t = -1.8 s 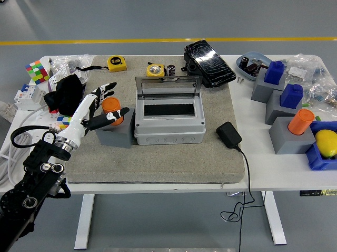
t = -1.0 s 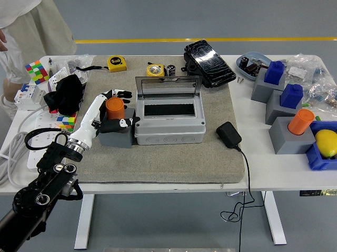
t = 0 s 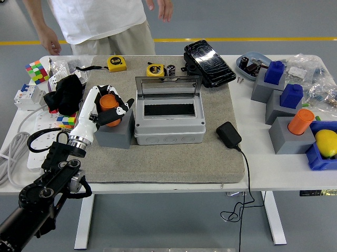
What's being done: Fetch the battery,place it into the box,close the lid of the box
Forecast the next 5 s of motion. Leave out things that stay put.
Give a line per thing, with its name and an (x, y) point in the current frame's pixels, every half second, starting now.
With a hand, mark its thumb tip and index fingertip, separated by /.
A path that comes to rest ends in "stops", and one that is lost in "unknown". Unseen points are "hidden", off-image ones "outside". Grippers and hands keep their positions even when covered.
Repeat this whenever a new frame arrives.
orange cylindrical battery: (110, 110) (142, 110) (171, 109) (179, 107) (168, 102) (161, 109) (159, 110) (158, 110) (158, 110) (158, 110) (169, 111)
black and white robot hand: (133, 100)/(123, 103) (164, 112)/(156, 102) (192, 122)/(186, 100) (197, 120)/(197, 96) (190, 119)/(188, 93) (199, 122)/(198, 93) (214, 121)/(213, 92) (191, 119)/(188, 93) (161, 120)/(156, 97) (159, 129)/(153, 108) (180, 134)/(174, 111)
human hand on the left: (60, 50)/(58, 55) (81, 38)/(79, 42) (96, 30)/(93, 34) (85, 41)/(83, 46) (87, 42)/(85, 47) (86, 43)/(84, 48) stops
human hand on the right: (151, 9)/(160, 19) (157, 46)/(164, 57) (161, 76)/(167, 87) (160, 74)/(166, 88) (160, 74)/(166, 88) (160, 74)/(166, 89) stops

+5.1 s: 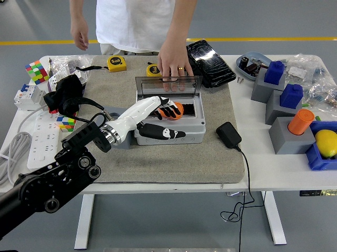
orange cylindrical battery: (172, 111) (179, 110) stops
transparent hinged box lid: (168, 87) (168, 87) (168, 87) (168, 87) (169, 89) (169, 99) (170, 105) stops
black and white robot hand: (185, 134)/(179, 111) (212, 128)/(206, 106) (201, 91)/(194, 61) (199, 98)/(194, 69) (195, 108)/(190, 79) (195, 125)/(190, 97) (184, 112)/(178, 87) (129, 80)/(121, 64) (97, 67)/(89, 57) (94, 67)/(86, 59) (94, 65)/(86, 56)
human hand on the left: (87, 45)/(85, 50) (87, 45)/(85, 50) (87, 46)/(85, 51) (86, 47)/(84, 52) (87, 48)/(85, 52) (86, 48)/(84, 53) (86, 45)/(84, 50) (80, 21)/(78, 27) outside outside outside
human hand on the right: (160, 75)/(166, 91) (160, 75)/(166, 90) (160, 75)/(166, 90) (159, 74)/(166, 90) (159, 73)/(166, 90) (159, 74)/(166, 90) (159, 74)/(166, 90) (149, 53)/(156, 63) outside outside outside

